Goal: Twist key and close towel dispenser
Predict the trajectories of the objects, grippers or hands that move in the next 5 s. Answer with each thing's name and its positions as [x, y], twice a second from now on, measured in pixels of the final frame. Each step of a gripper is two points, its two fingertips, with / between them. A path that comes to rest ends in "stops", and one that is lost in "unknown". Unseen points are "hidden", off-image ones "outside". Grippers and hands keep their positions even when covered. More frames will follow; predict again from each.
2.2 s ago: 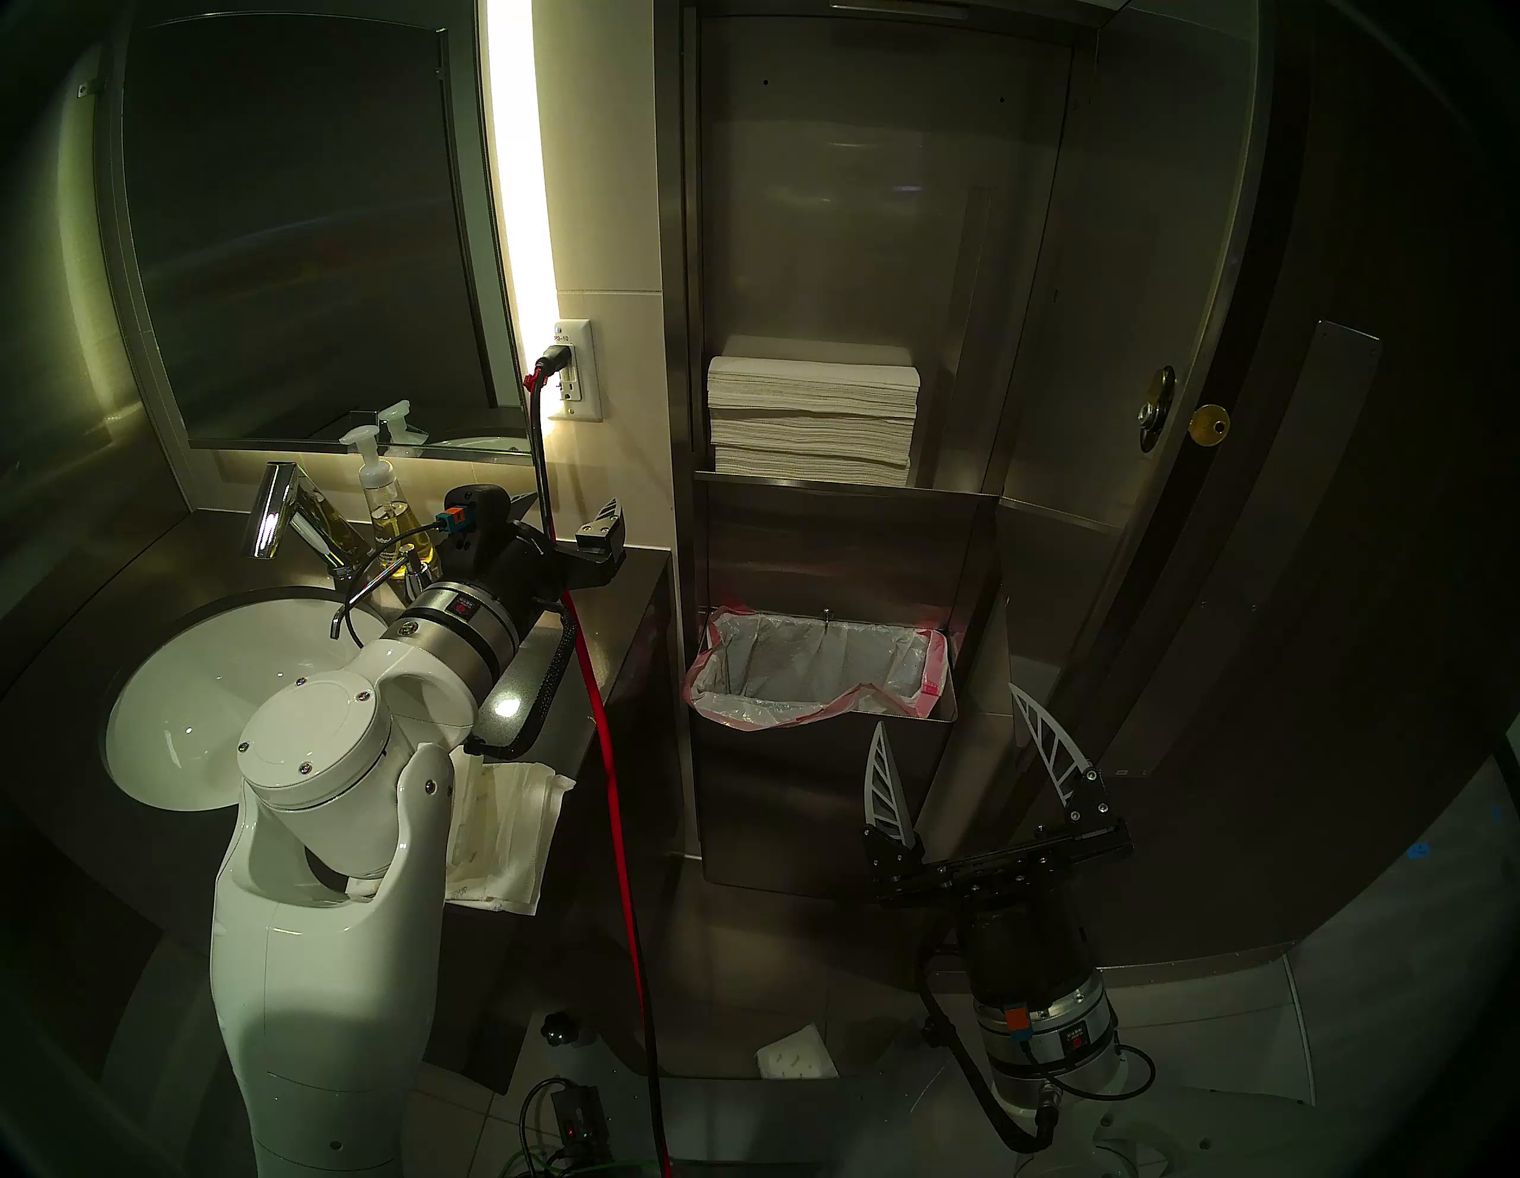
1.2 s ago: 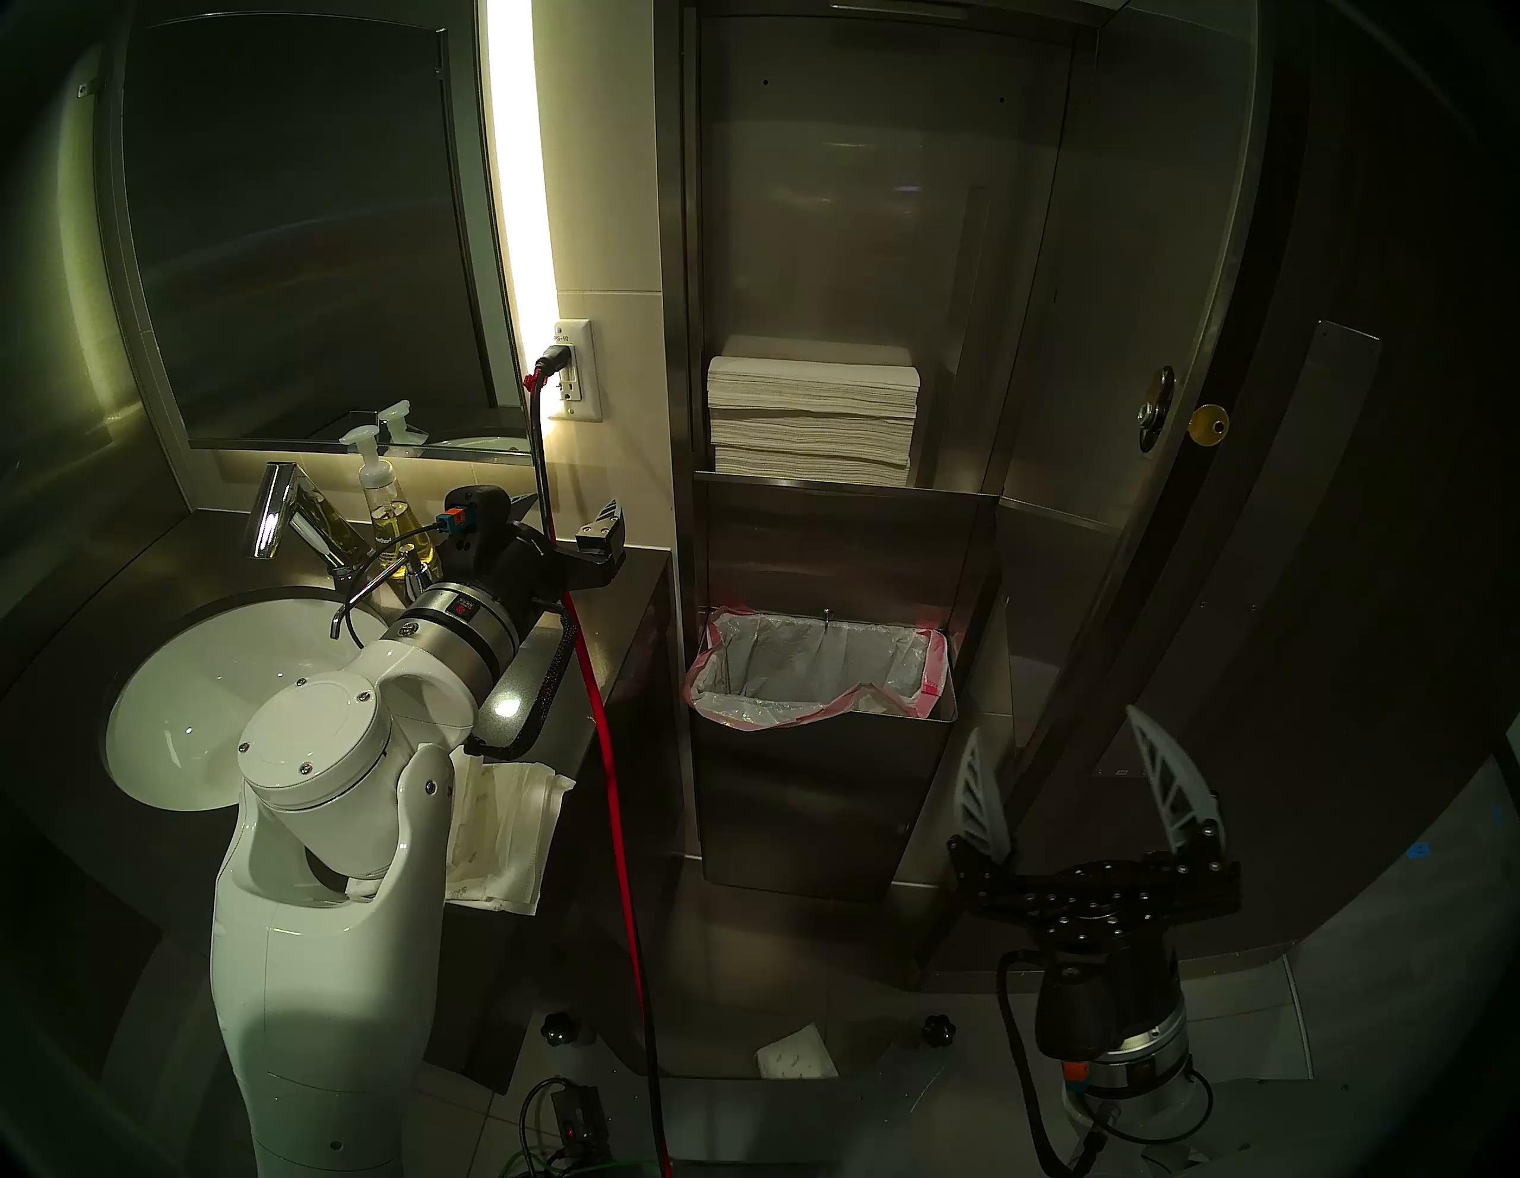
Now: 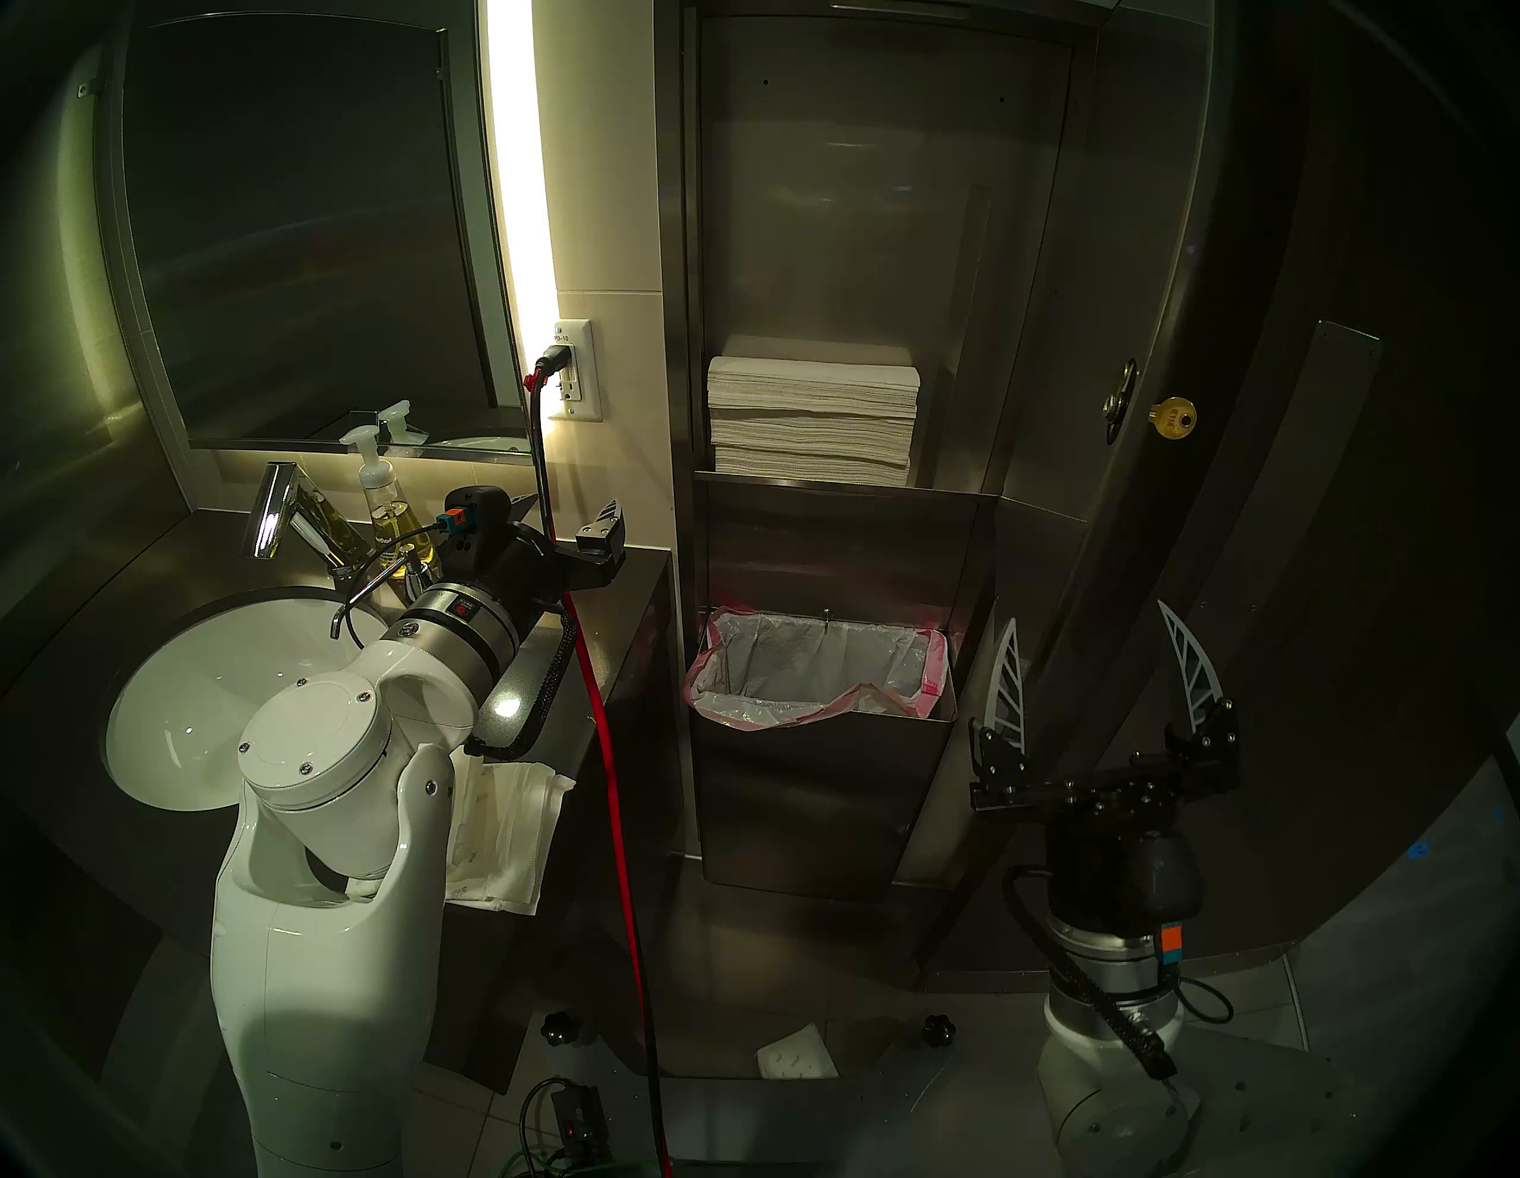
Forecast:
stainless steel dispenser door: [1102, 356] [1111, 359] [1109, 359] [1016, 347] [969, 340] [913, 326] [880, 313] stops
small brass key: [1171, 418] [1187, 420] [1185, 420] [993, 380] [915, 361] [797, 325] [720, 288] [711, 273] stops
robot's right gripper: [1163, 676]/[1027, 692] [1123, 642]/[1015, 661] [1070, 641]/[988, 653] [981, 610]/[892, 651] [938, 556]/[853, 596] [866, 537]/[792, 580] [863, 516]/[796, 551] [864, 415]/[779, 455] [868, 385]/[775, 417] [815, 371]/[813, 372] [804, 336]/[802, 337]

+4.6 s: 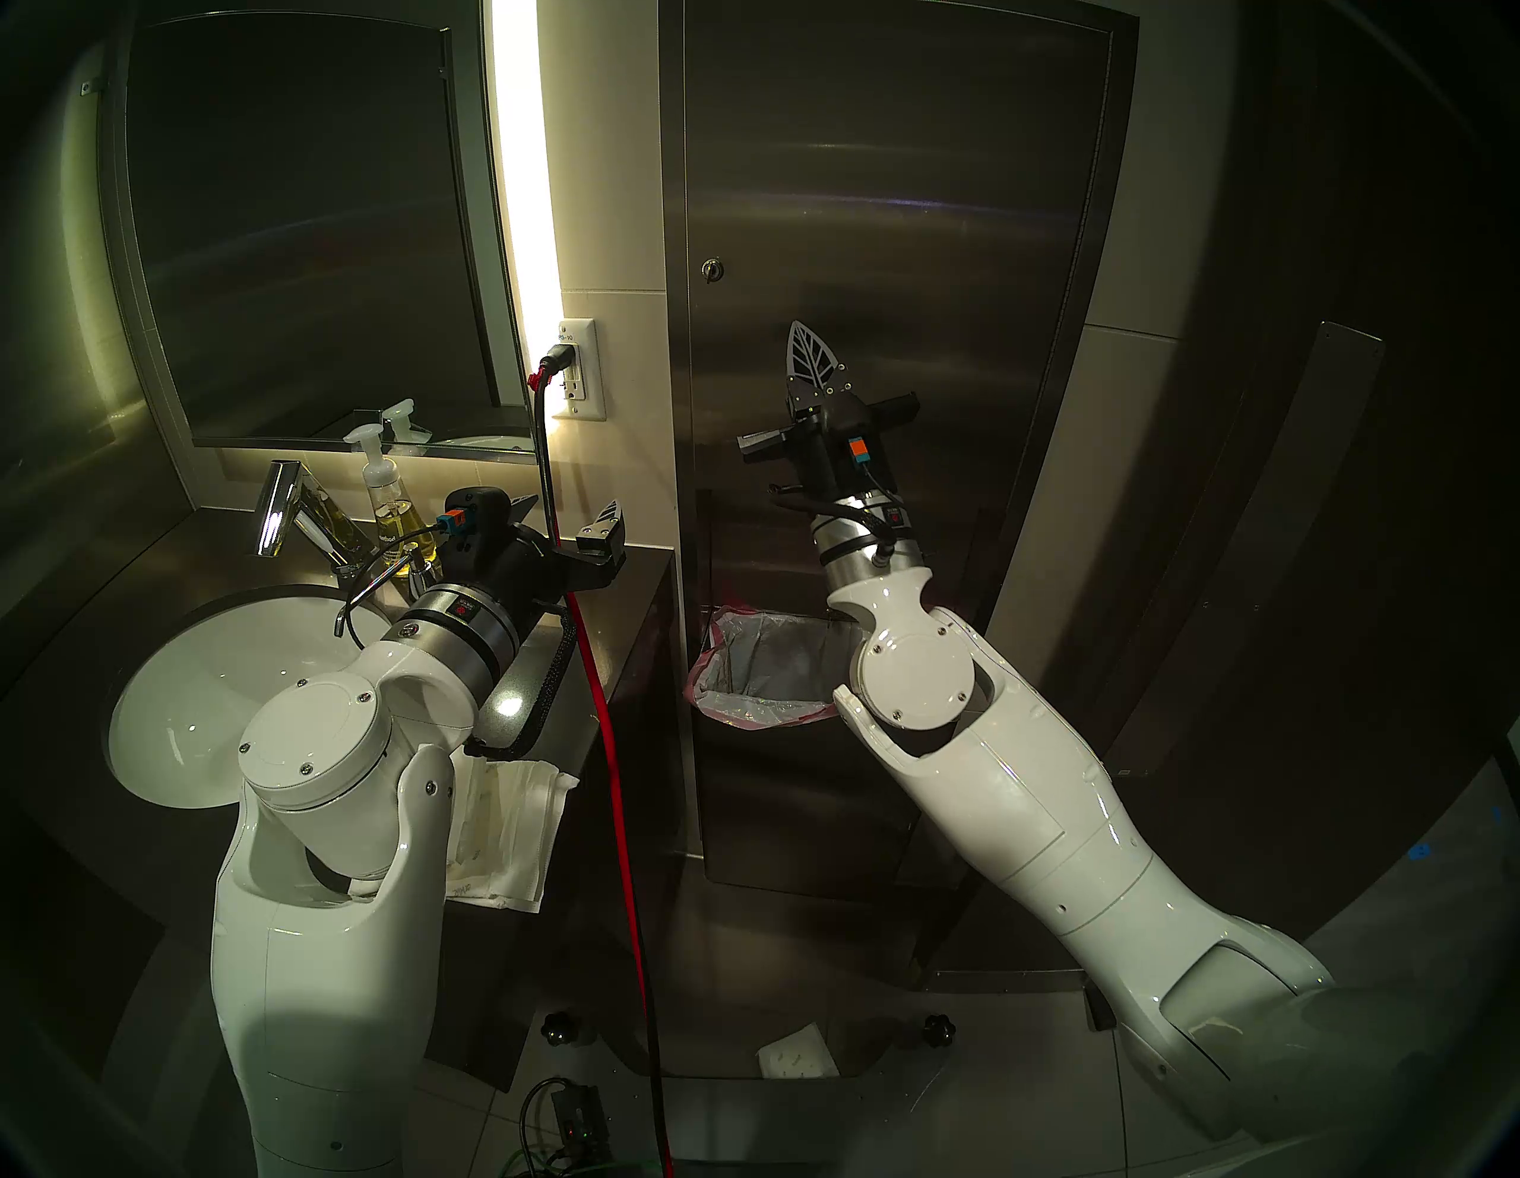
robot's right gripper: [812, 365]/[810, 366] [800, 331]/[798, 331] [793, 330]/[791, 330] [731, 267]/[729, 267] [700, 269]/[597, 315] [775, 324]/[655, 370] [923, 397]/[793, 430] [1032, 489]/[905, 508] [1047, 619]/[926, 638] [1099, 672]/[970, 700] [1135, 691]/[995, 717]

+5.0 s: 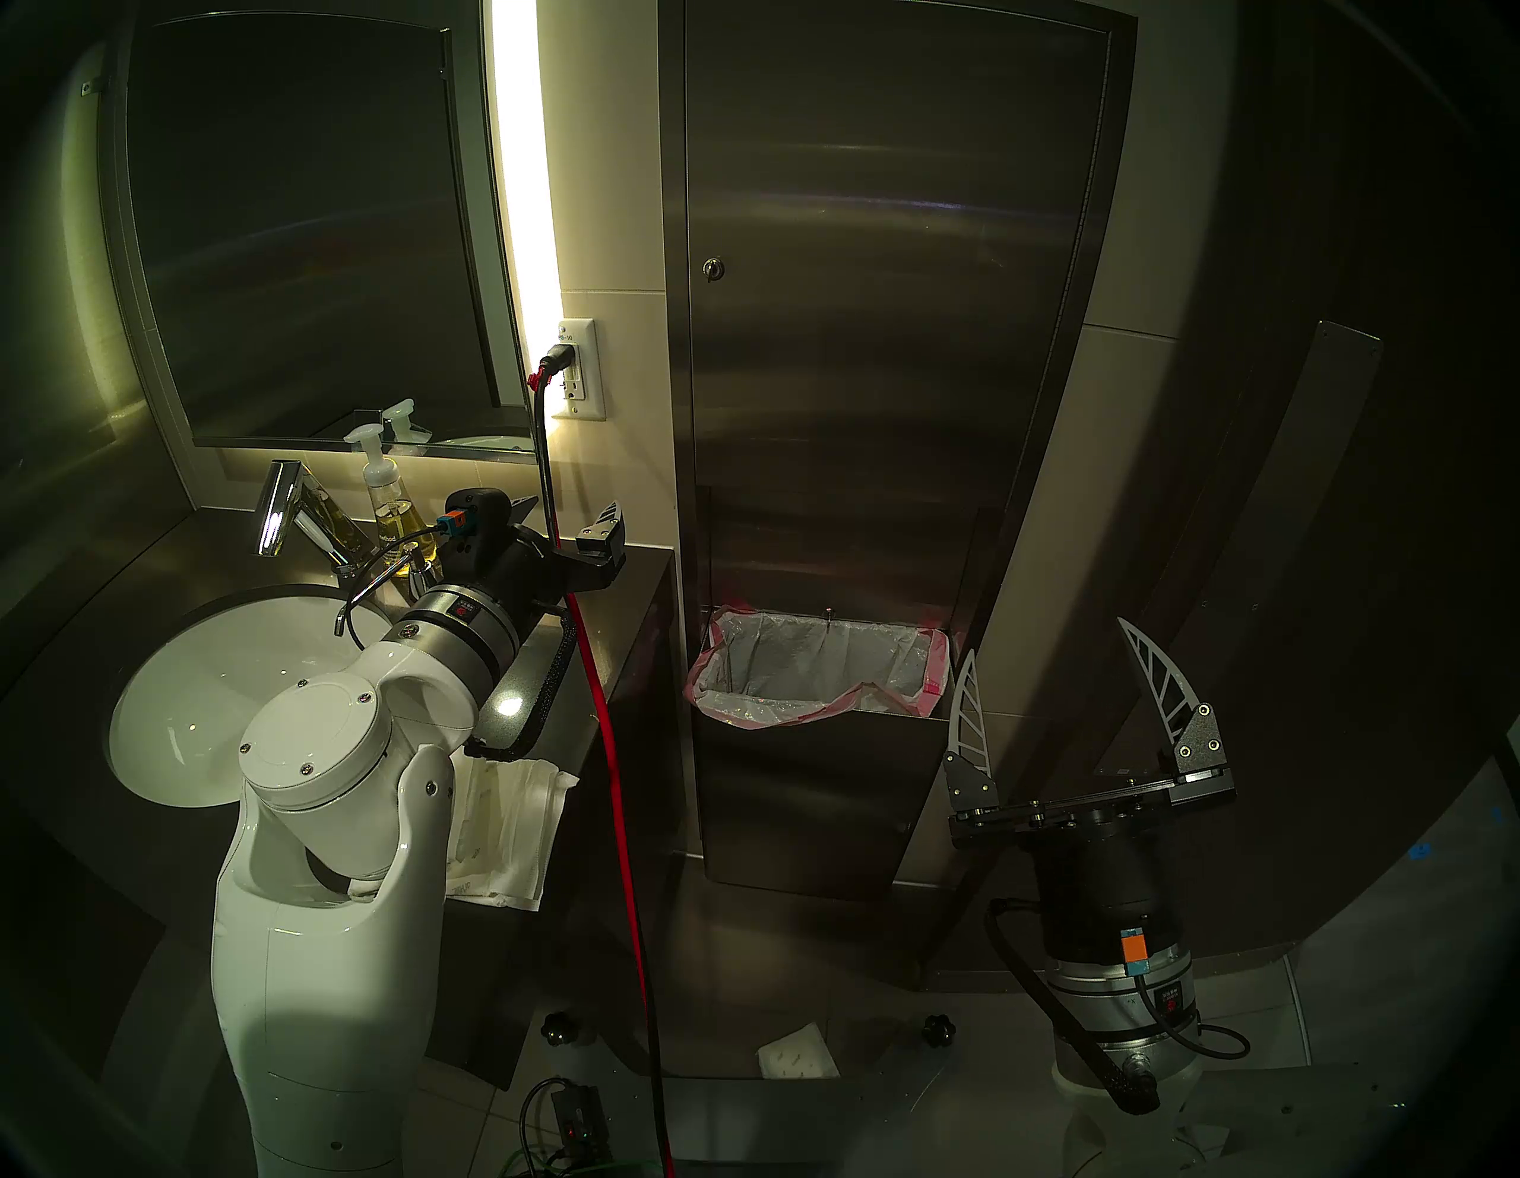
robot's left gripper: [517, 518]/[599, 524] [514, 495]/[598, 507] [557, 413]/[644, 438] [595, 380]/[678, 411] [601, 352]/[681, 377] [634, 307]/[715, 330] [648, 287]/[724, 307] [661, 269]/[734, 286] [697, 267]/[699, 267] [690, 264]/[693, 264] [673, 264]/[675, 262]

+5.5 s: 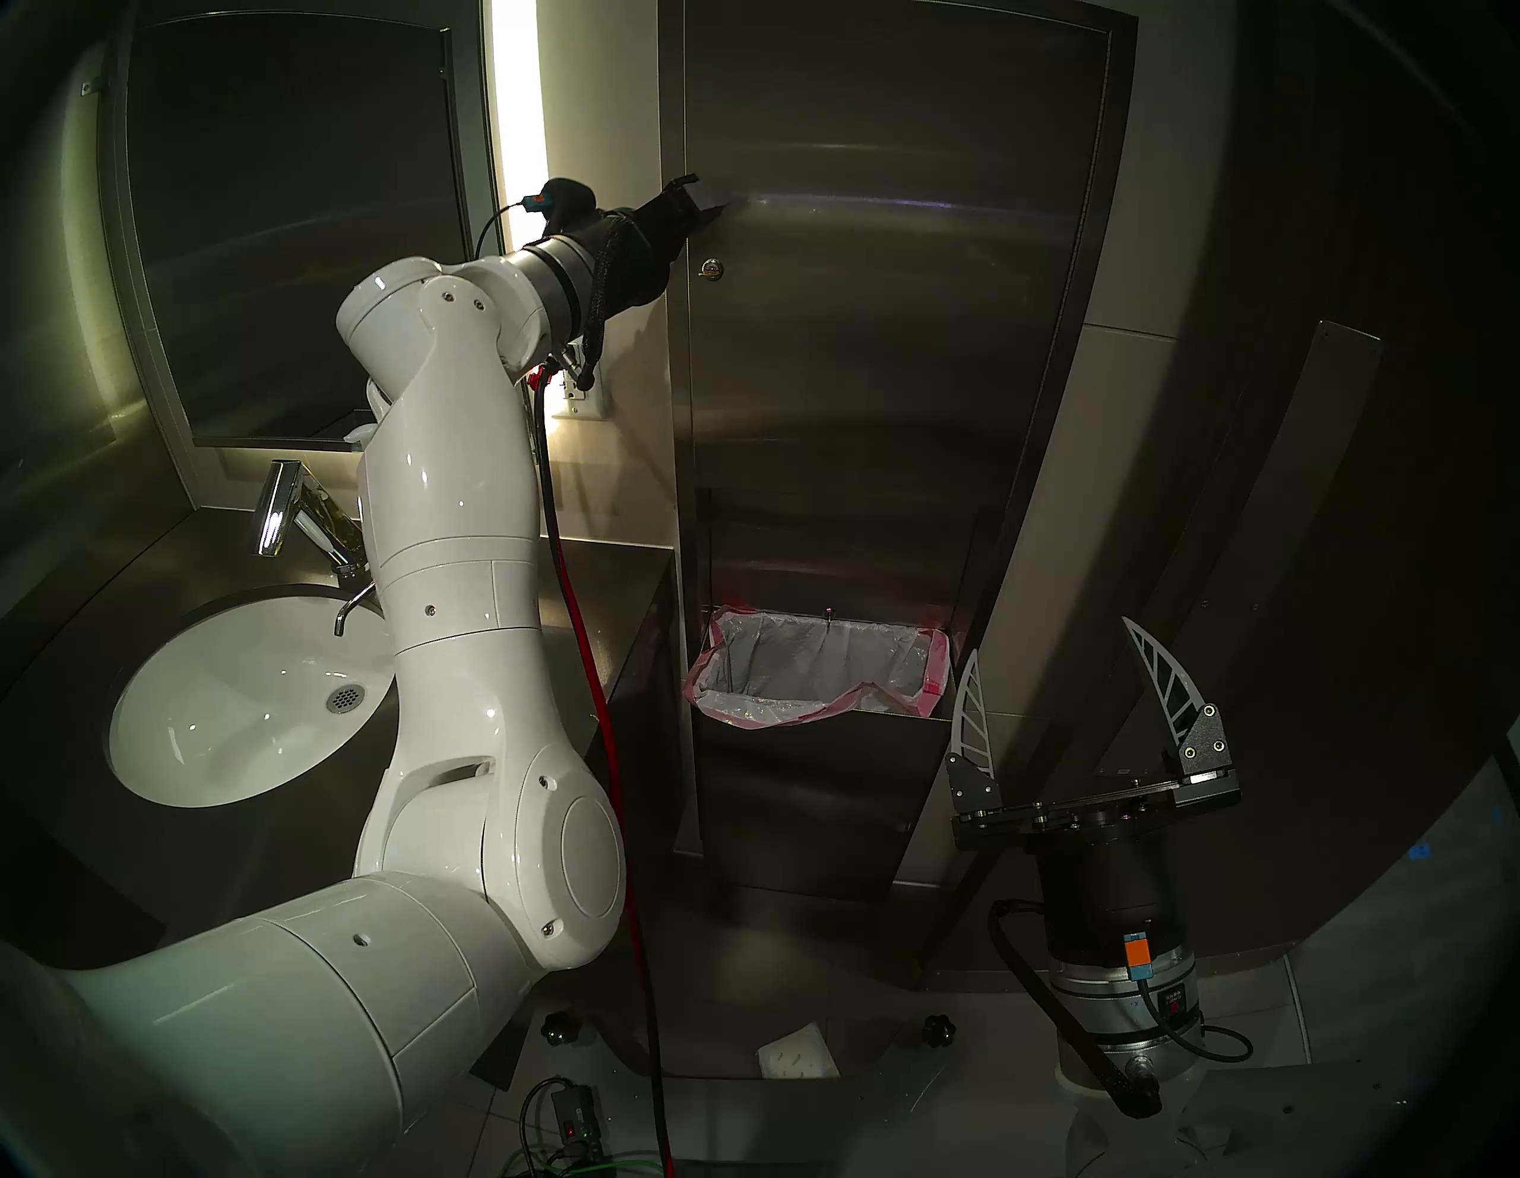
robot's left gripper: [672, 235]/[682, 224] [667, 251]/[732, 223] [666, 276]/[732, 264] [677, 304]/[744, 297] [703, 318]/[767, 312] [712, 332]/[772, 331] [715, 302]/[774, 305] [694, 377]/[754, 383] [648, 428]/[711, 435] [587, 489]/[659, 494] [566, 509]/[648, 508]

